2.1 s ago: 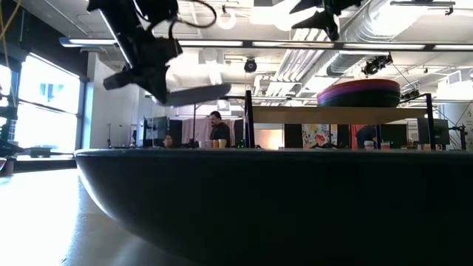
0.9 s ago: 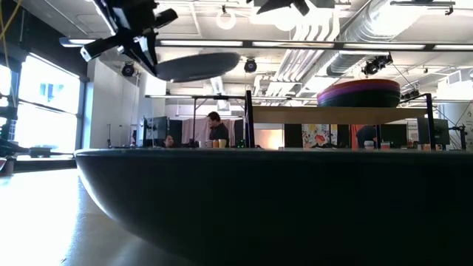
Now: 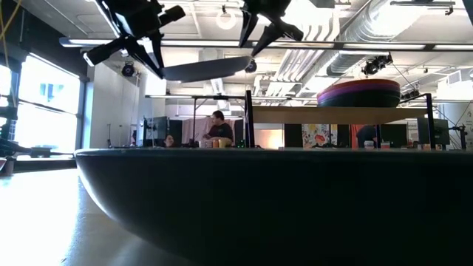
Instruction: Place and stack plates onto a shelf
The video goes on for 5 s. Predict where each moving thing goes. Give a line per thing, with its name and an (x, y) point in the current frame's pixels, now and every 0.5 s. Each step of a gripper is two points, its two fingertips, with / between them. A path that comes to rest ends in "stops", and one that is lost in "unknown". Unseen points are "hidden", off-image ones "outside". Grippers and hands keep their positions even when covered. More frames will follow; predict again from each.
blue plate: (205, 69) (209, 65) (213, 61) (213, 60) (225, 62) (245, 67) (261, 73) (276, 79) (290, 86) (288, 90) (290, 94)
robot's left gripper: (166, 77)/(165, 77) (173, 70)/(173, 70) (173, 70)/(172, 71) (175, 72)/(172, 75) (178, 66)/(172, 73) (174, 66)/(171, 72) (166, 76)/(164, 82) (158, 80)/(158, 86) stops
robot's right gripper: (241, 48)/(252, 55) (244, 51)/(253, 56) (250, 54)/(251, 54) (251, 55)/(251, 55) (261, 60)/(261, 60) (276, 61)/(276, 61) (293, 63)/(293, 63) (302, 68)/(302, 68) (303, 78)/(303, 78) (300, 84)/(300, 84) (304, 95)/(304, 95)

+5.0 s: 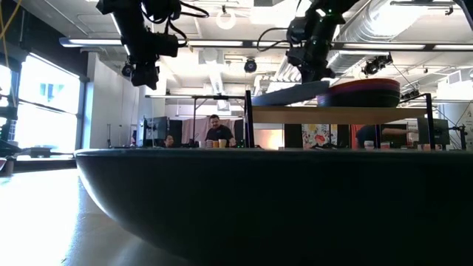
robot's left gripper: (156, 82)/(156, 88) (156, 82)/(156, 88) (156, 82)/(156, 88) (156, 82)/(156, 88) (156, 82)/(156, 88) (156, 82)/(156, 88) (154, 83)/(154, 89) (139, 109)/(140, 111) (130, 118)/(130, 119) stops
robot's right gripper: (304, 95)/(304, 95) (314, 97)/(314, 97) (307, 96)/(307, 96) (300, 95)/(300, 95) (302, 99)/(302, 99) (300, 98)/(302, 99) (293, 83)/(296, 85) (288, 45)/(291, 50) (301, 9)/(305, 17) (319, 50)/(325, 60) (347, 112)/(350, 120)

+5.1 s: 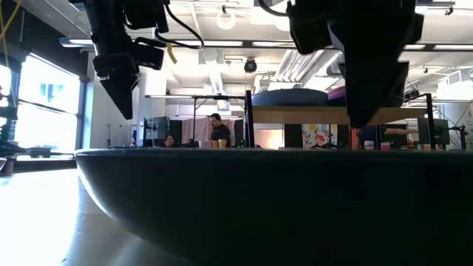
dark green plate: (310, 205) (310, 205) (310, 205) (309, 200) (302, 172) (276, 111) (246, 42) (266, 50) (276, 49) (282, 58) (287, 79)
robot's right gripper: (352, 121)/(355, 128) (353, 144)/(355, 151) (354, 178)/(357, 182) (358, 182)/(358, 182) (324, 143)/(324, 143) (298, 113)/(298, 113) (285, 71)/(285, 71) (295, 58)/(295, 58) (301, 56)/(301, 56) (303, 59)/(303, 59) (306, 80)/(306, 80)

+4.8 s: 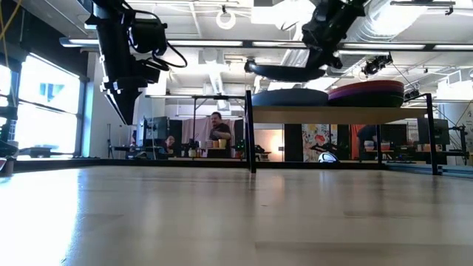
dark green plate: (286, 72) (290, 89) (289, 93) stops
robot's left gripper: (128, 123)/(130, 124) (128, 123)/(130, 124) (128, 123)/(130, 124) (128, 123)/(130, 124) (128, 123)/(130, 124) (127, 122)/(130, 124) (127, 122)/(130, 124) (127, 124)/(131, 123) (114, 119)/(115, 116) (57, 105)/(46, 98) (7, 92)/outside
robot's right gripper: (306, 72)/(306, 72) (307, 87)/(307, 87) (307, 88)/(307, 88) (307, 88)/(307, 88) (308, 89)/(308, 89) (308, 89)/(309, 90) (304, 83)/(307, 86) (296, 57)/(297, 63) (287, 23)/(288, 32) (296, 12)/(297, 22) (296, 13)/(297, 22)

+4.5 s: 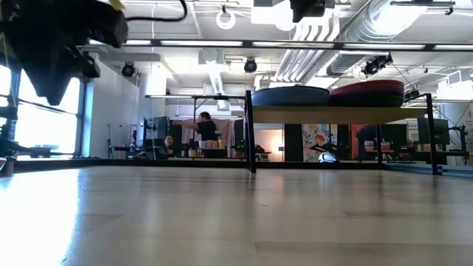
purple plate: (1, 165) (1, 165) (1, 165) (1, 165) (1, 165) (3, 164) (13, 156) (53, 138) (125, 115) (201, 83) (216, 76)
robot's left gripper: (57, 105)/(46, 98) (7, 92)/outside (8, 130)/outside outside outside outside (23, 145)/(23, 145) (92, 116)/(92, 116) (139, 100)/(139, 100) (176, 78)/(176, 78) (187, 74)/(187, 74)
robot's right gripper: (296, 12)/(297, 22) (296, 13)/(297, 22) (296, 13)/(297, 22) (295, 13)/(296, 22) (293, 12)/(294, 21) (291, 11)/(292, 20) (288, 16)/(290, 25) (280, 25)/(287, 35) (267, 30)/(275, 38) (263, 42)/(272, 47) (256, 42)/(264, 49)

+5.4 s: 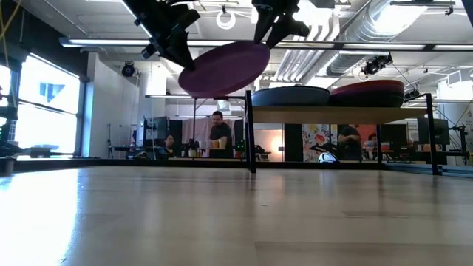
purple plate: (225, 69) (229, 67) (231, 63) (244, 64) (259, 70) (272, 73) (283, 76) (288, 88) (291, 93) stops
robot's left gripper: (193, 69)/(194, 69) (197, 66)/(197, 66) (201, 64)/(203, 63) (209, 56)/(213, 51) (207, 59)/(211, 54) (202, 63)/(206, 59) (201, 64)/(205, 60) (201, 65)/(205, 61) (199, 67)/(203, 64) stops
robot's right gripper: (257, 45)/(265, 51) (262, 49)/(263, 50) (262, 50)/(263, 51) (272, 56)/(272, 56) (283, 65)/(283, 65) (295, 70)/(295, 70) (304, 78)/(304, 78) (308, 88)/(308, 88) (309, 92)/(309, 92) (307, 91)/(310, 93) (305, 72)/(309, 76)

